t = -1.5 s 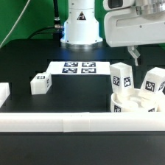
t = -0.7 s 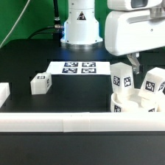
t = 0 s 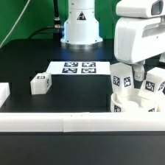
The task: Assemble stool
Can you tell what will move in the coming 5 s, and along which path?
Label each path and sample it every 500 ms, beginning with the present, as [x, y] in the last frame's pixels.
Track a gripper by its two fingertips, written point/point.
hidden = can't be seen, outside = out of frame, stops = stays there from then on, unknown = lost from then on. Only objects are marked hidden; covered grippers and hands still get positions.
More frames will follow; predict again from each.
round white stool seat: [134, 104] [134, 104] [133, 104] [134, 104] [135, 104] [135, 104] [134, 104] [134, 102] [133, 100] stops
white stool leg: [153, 86] [152, 86] [151, 86] [152, 87] [149, 87] [148, 86] [147, 86] [146, 85] [146, 84] stops
gripper: [144, 78]/[161, 71] [146, 77]/[155, 73] [144, 77]/[156, 74] [145, 76]/[161, 76] [145, 75]/[161, 77] [145, 75]/[158, 77] [150, 74]/[158, 78] [153, 74]/[154, 78] [157, 74]/[151, 78] [161, 64]/[153, 71] [156, 64]/[160, 69]

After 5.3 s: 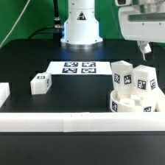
white stool leg: [145, 83] [145, 83] [145, 83] [145, 83] [145, 83] [145, 83] [145, 83] [146, 83] [146, 83] [149, 84] [149, 84]
gripper: [152, 60]/outside [145, 63]/outside [142, 65]/outside [144, 67]/outside [142, 72]/[164, 66] [139, 78]/[161, 72] [136, 80]/[158, 73] [142, 78]/[154, 75] [141, 77]/[156, 76] [143, 76]/[159, 77] [144, 75]/[158, 78]

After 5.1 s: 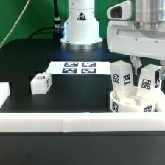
round white stool seat: [133, 101] [132, 99] [131, 98] stops
white stool leg: [149, 84] [151, 84] [152, 85] [151, 85] stops
white stool leg: [122, 79] [124, 77] [127, 75] [130, 74] stops
gripper: [144, 75]/[158, 78] [150, 75]/[157, 79] [153, 75]/[154, 79] [154, 75]/[148, 80] [154, 75]/[148, 79] [148, 51]/[138, 56] [147, 52]/[138, 57] [108, 47]/[102, 48] [102, 49]/[109, 50] [94, 50]/[111, 50] [86, 55]/[115, 55]

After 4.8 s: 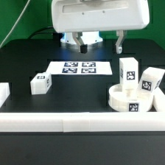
white stool leg: [41, 83] [41, 83] [41, 83] [41, 83] [41, 83] [41, 83] [41, 83] [41, 83] [42, 83] [42, 83] [44, 67]
gripper: [87, 52]/[114, 51] [82, 56]/[113, 55] [36, 66]/[64, 66] [30, 69]/[58, 69] [23, 77]/[50, 78] [23, 78]/[49, 77] [27, 76]/[53, 75] [26, 81]/[51, 80] [28, 85]/[51, 84] [33, 85]/[46, 85] [39, 66]/[52, 65]

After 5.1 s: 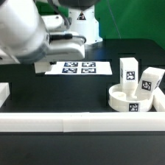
white stool leg: [44, 63] [44, 66] [48, 67] [75, 61] [81, 63] [99, 62] [119, 63] [115, 65] [122, 68] [120, 69] [121, 70]
gripper: [37, 63]/[50, 62] [40, 66]/[54, 65] [40, 66]/[55, 65] [69, 57]/[84, 56] [80, 56]/[96, 55] [88, 56]/[104, 55] [111, 56]/[128, 55] [109, 59]/[126, 57] [114, 61]/[131, 59] [115, 62]/[131, 59] [113, 63]/[130, 60]

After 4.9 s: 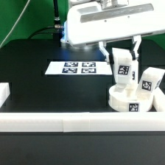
white stool leg: [122, 69] [117, 72] [117, 75] [118, 77] [119, 79] [116, 81] stops
gripper: [114, 63]/[130, 60] [108, 67]/[124, 65] [110, 69]/[126, 66] [111, 72]/[127, 69] [112, 74]/[127, 72] [108, 75]/[128, 72] [102, 59]/[134, 54] [98, 54]/[131, 49] [98, 57]/[129, 50] [101, 58]/[131, 50] [112, 65]/[132, 54]

